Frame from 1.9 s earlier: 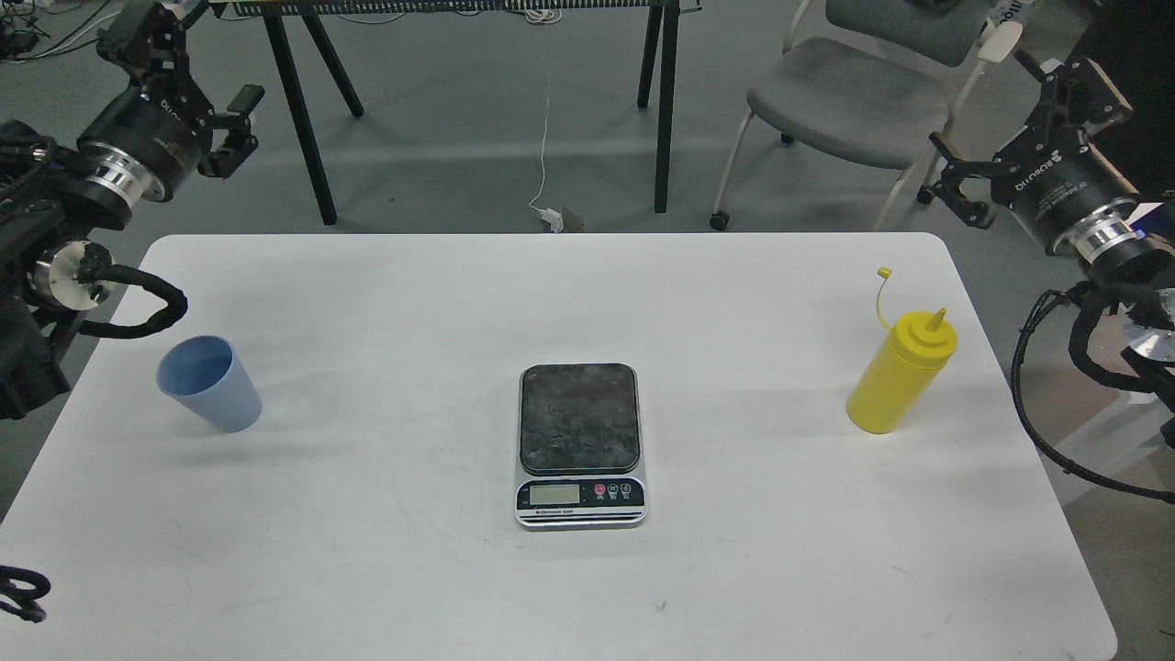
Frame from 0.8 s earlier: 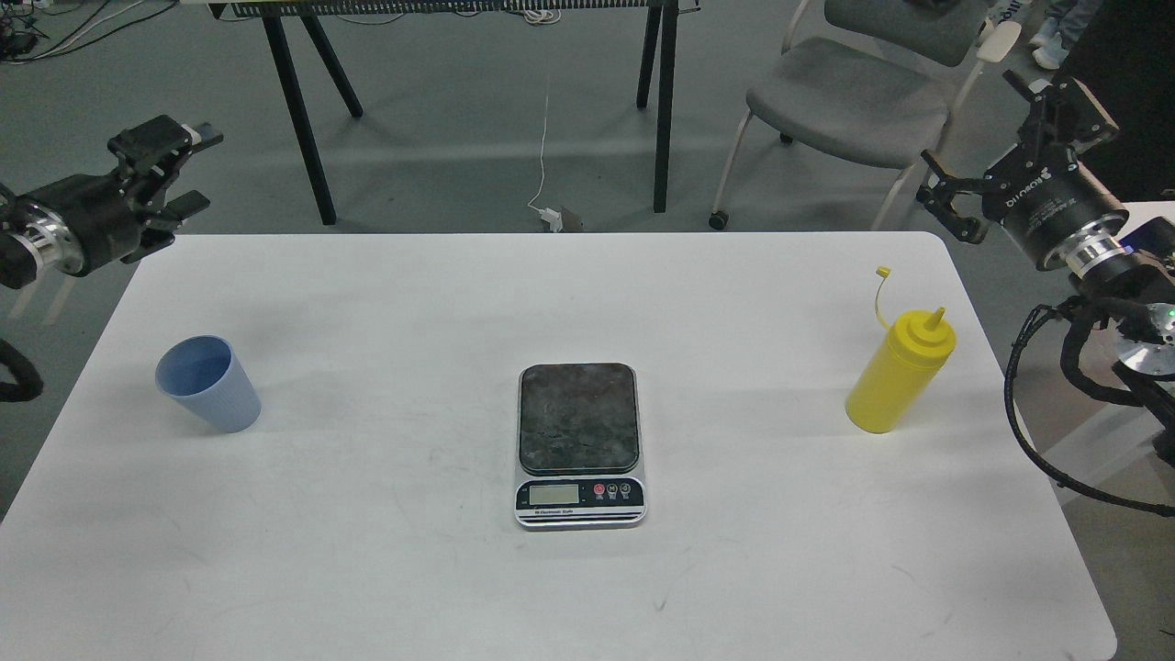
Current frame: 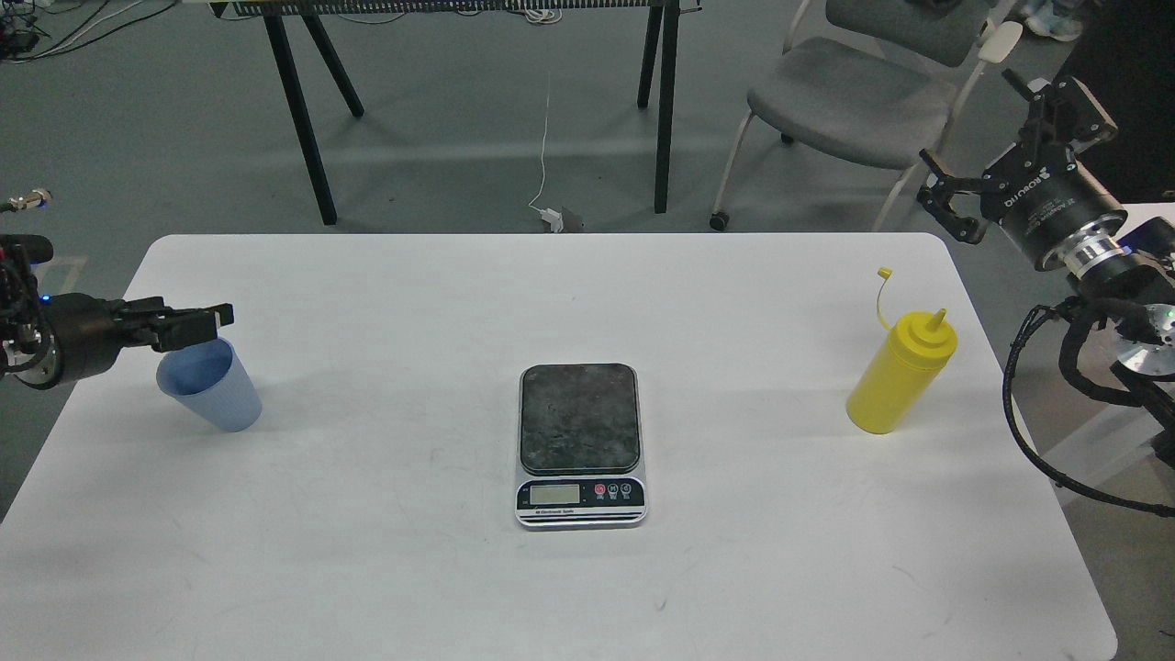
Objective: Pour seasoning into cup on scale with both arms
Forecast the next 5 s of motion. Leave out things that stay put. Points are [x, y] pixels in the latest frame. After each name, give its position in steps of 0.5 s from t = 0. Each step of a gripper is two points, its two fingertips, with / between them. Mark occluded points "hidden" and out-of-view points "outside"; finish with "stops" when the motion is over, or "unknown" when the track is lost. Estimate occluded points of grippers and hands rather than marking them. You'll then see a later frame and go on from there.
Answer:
blue plastic cup: [211, 384] [211, 384] [213, 384] [204, 378] [245, 346] [415, 326] [534, 355] [566, 374] [573, 376] [596, 375] [592, 376]
robot's left gripper: [218, 322]/[152, 311] [212, 348]/[146, 337] [210, 357]/[181, 352] [168, 370]/[167, 370] [187, 346]/[187, 346] [402, 301]/[402, 301] [525, 329]/[525, 328] [554, 346]/[554, 345] [564, 350]/[560, 345] [585, 361]/[562, 335] [588, 217]/[545, 206]
robot's right gripper: [1008, 75]/[930, 147] [1007, 76]/[930, 148] [1005, 76]/[928, 148] [994, 83]/[918, 154] [997, 87]/[921, 157] [1000, 90]/[924, 160] [999, 99]/[923, 168] [997, 107]/[922, 176] [998, 110]/[923, 178] [996, 113]/[922, 180] [1016, 97]/[936, 164]

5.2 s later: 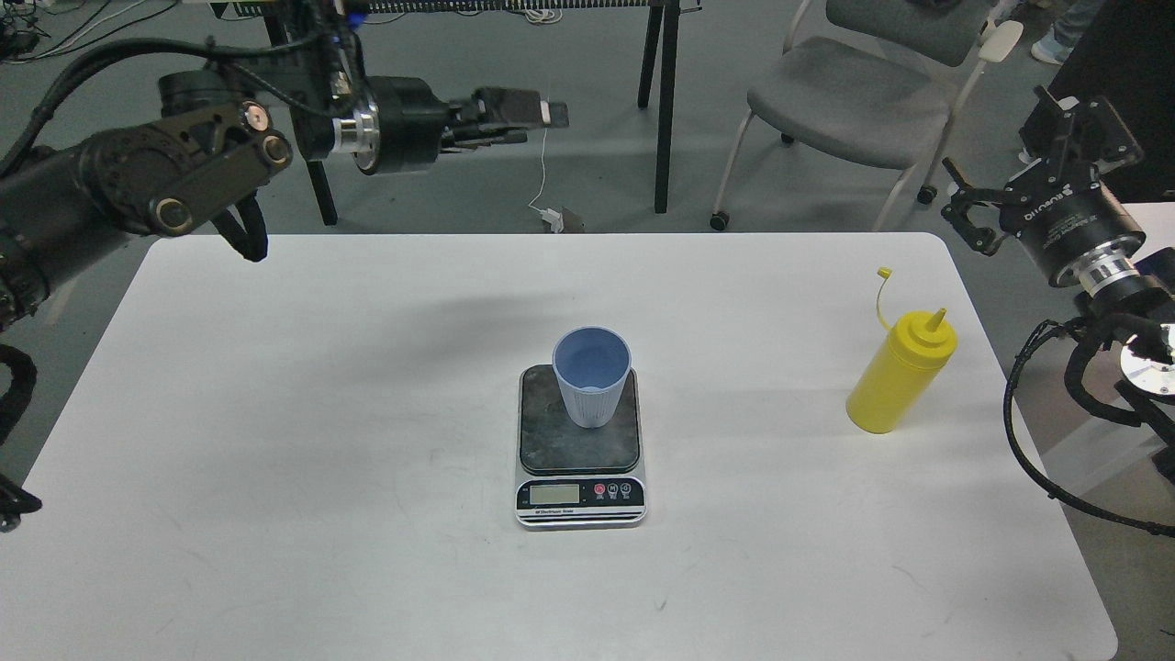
yellow squeeze bottle: [901, 371] [901, 371] [901, 371] [900, 368] [898, 363] [896, 362] [912, 352] [922, 337] [920, 238] [822, 118] [642, 136]
robot's left gripper: [511, 47]/[480, 88] [194, 28]/[235, 98] [155, 96]/[204, 160] [149, 96]/[199, 161] [134, 101]/[184, 167] [119, 106]/[170, 171] [128, 109]/[178, 174] [132, 110]/[180, 175] [135, 111]/[184, 175] [153, 105]/[201, 169] [190, 112]/[236, 175]
robot's right gripper: [1063, 87]/[972, 149] [1165, 191]/[1060, 221] [1107, 363]/[1013, 378] [1017, 394]/[932, 408] [975, 356]/[893, 371] [949, 348]/[869, 364] [954, 334]/[891, 346] [944, 322]/[901, 333] [930, 216]/[904, 234] [787, 113]/[792, 134] [611, 172]/[630, 176]

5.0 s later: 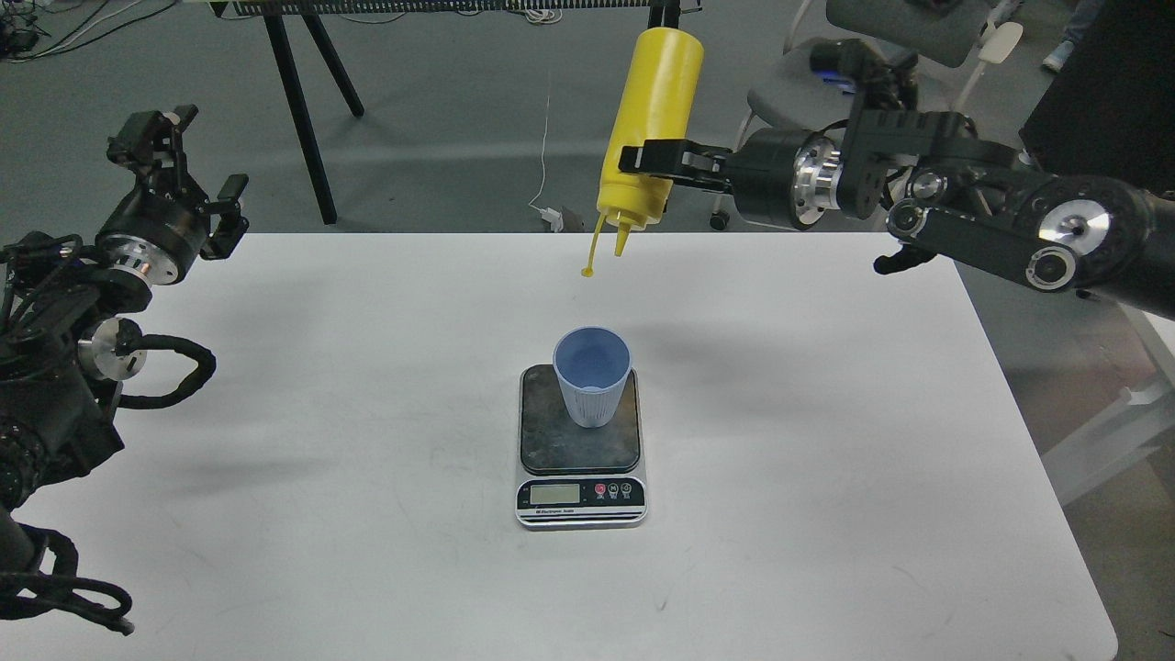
yellow squeeze bottle: [650, 132] [571, 176] [553, 182] [564, 175] [651, 62] [855, 104] [913, 238] [911, 308] [909, 342] [905, 356] [912, 362]
robot's left gripper: [189, 112]/[236, 175] [187, 109]/[235, 172] [188, 110]/[236, 173] [191, 110]/[238, 173] [200, 110]/[247, 173] [204, 112]/[250, 175] [211, 119]/[255, 181] [211, 119]/[255, 181] [217, 121]/[259, 184] stops
robot's right gripper: [625, 161]/[643, 167] [561, 213]/[581, 208] [548, 221]/[568, 214] [558, 203]/[578, 199] [670, 32]/[664, 65] [895, 98]/[866, 115] [941, 234]/[912, 239] [934, 299]/[908, 301] [930, 334]/[904, 336] [933, 345]/[894, 349] [956, 357]/[874, 365]

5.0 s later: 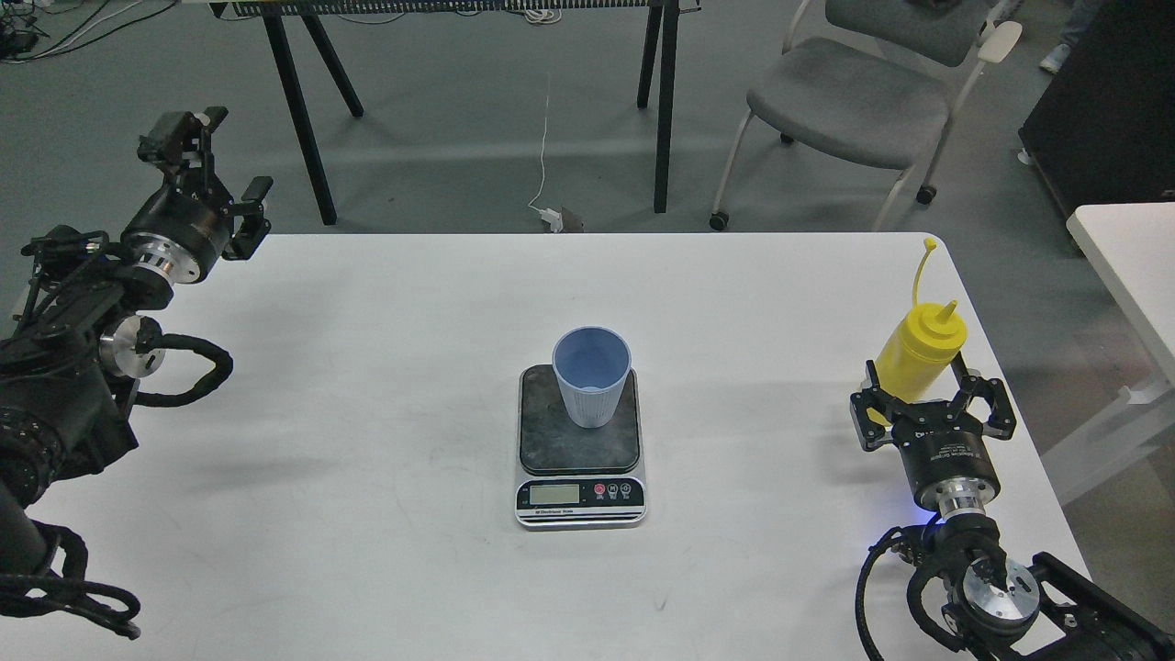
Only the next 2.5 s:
robot's left gripper: [221, 114]/[263, 178] [220, 113]/[262, 177] [220, 118]/[262, 181] [231, 108]/[274, 171] [208, 73]/[256, 139] [174, 52]/[226, 120]
robot's right gripper: [956, 357]/[874, 365] [981, 385]/[897, 403] outside/[1112, 324] [1060, 61]/[1001, 142] [995, 47]/[922, 125] [1022, 72]/[945, 145]

